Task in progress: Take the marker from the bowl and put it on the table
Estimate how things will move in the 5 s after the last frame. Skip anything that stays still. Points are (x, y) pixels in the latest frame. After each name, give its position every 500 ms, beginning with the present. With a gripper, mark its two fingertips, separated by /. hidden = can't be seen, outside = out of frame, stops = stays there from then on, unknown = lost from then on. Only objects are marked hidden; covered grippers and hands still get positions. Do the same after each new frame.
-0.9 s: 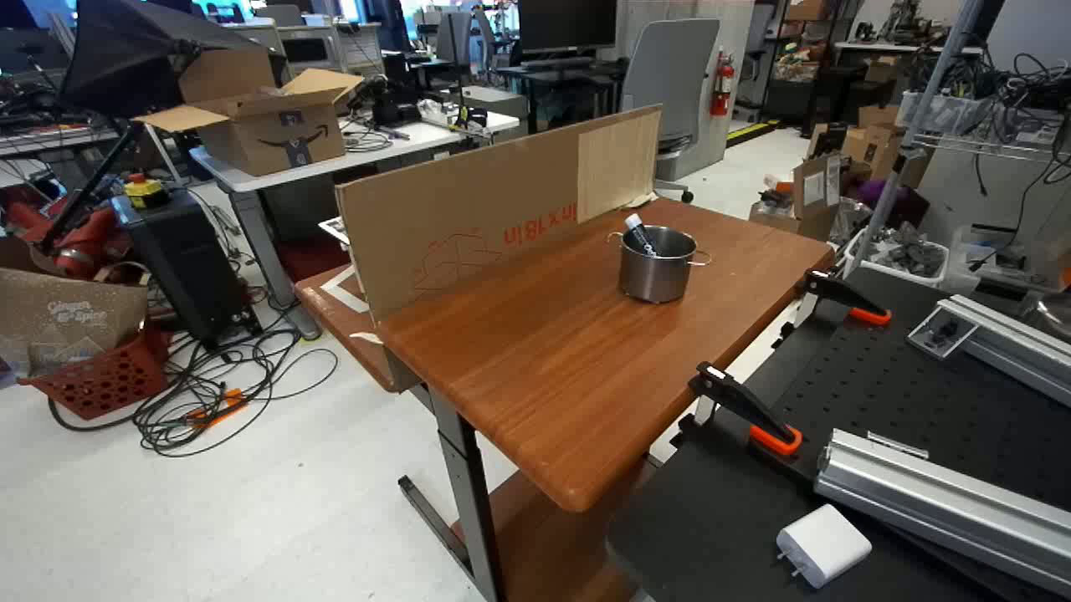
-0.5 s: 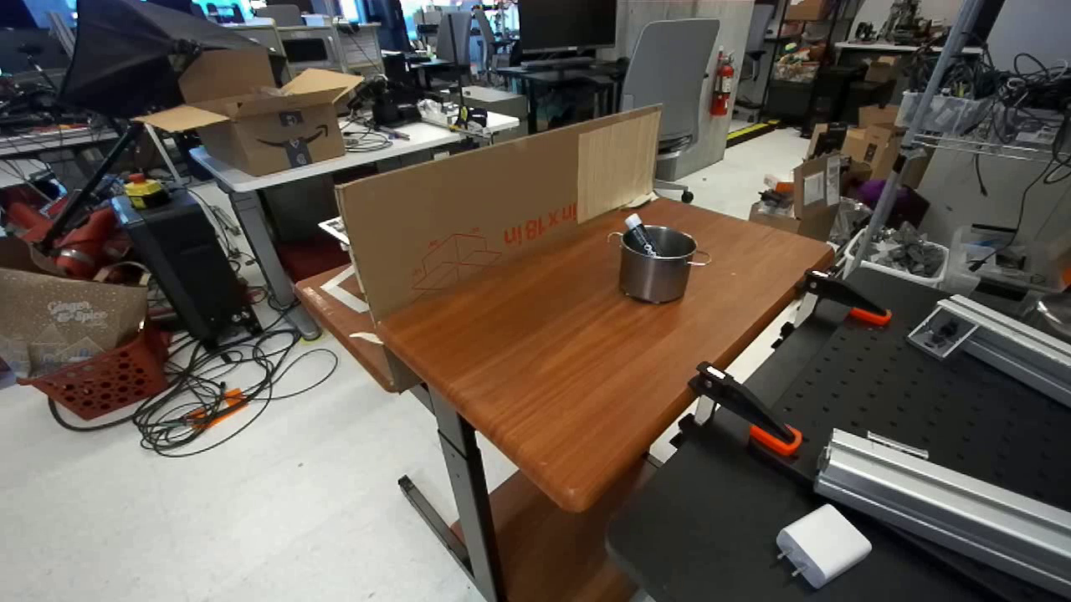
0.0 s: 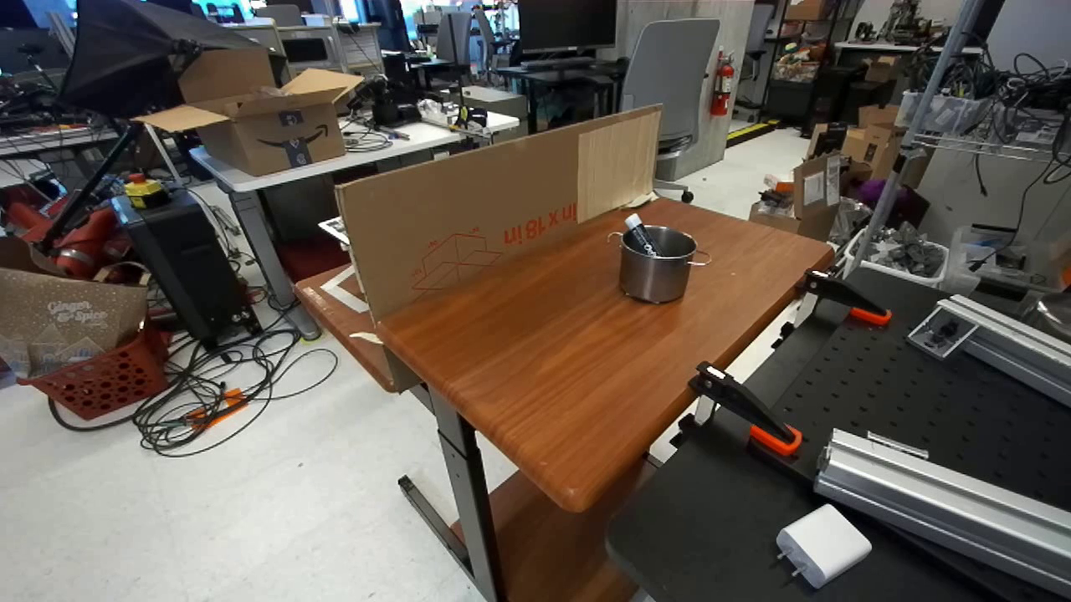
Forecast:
black and white marker: (651, 251) (651, 251) (651, 251) (651, 251) (651, 251) (651, 251) (651, 251) (652, 251) (656, 239) (650, 202) (620, 190)
gripper: outside outside (684, 74)/(644, 85) (660, 138)/(616, 148) (665, 177)/(622, 188) (660, 206)/(618, 218) (640, 221)/(613, 229) (628, 222)/(619, 225) (632, 215)/(623, 217) (629, 171)/(619, 172) (603, 151)/(591, 148)

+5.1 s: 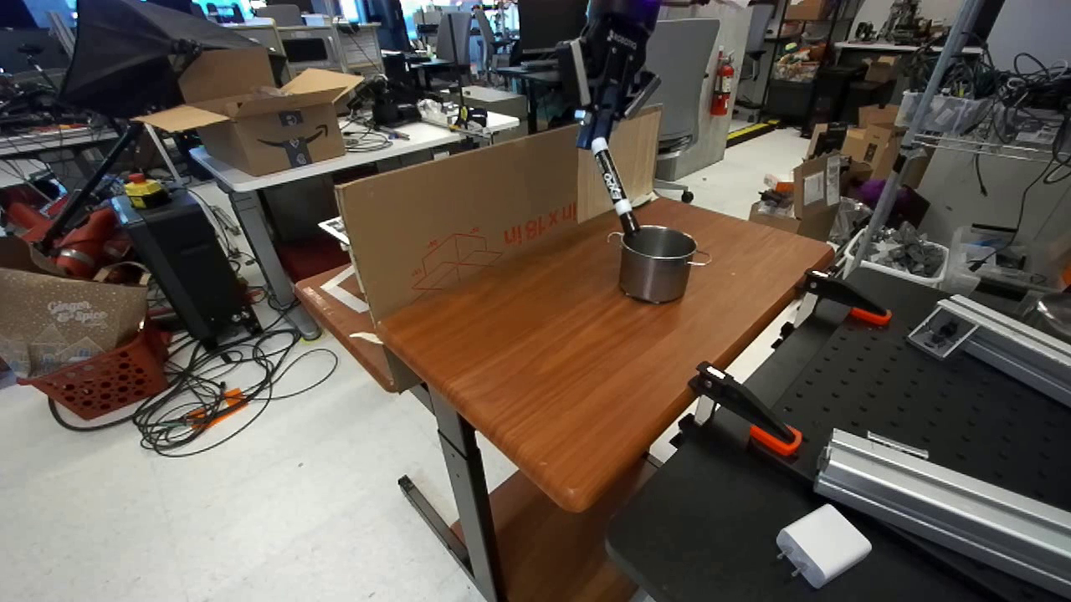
black and white marker: (616, 189) (583, 216) (549, 242) (545, 272) (557, 297) stops
gripper: (599, 152)/(587, 150) (574, 181)/(561, 177) (544, 210)/(531, 206) (540, 238)/(526, 237) (548, 267)/(535, 267) (554, 276)/(541, 278) (554, 278)/(542, 280) (561, 275)/(524, 279) (572, 267)/(512, 274) (562, 257)/(501, 264) (567, 216)/(501, 222)

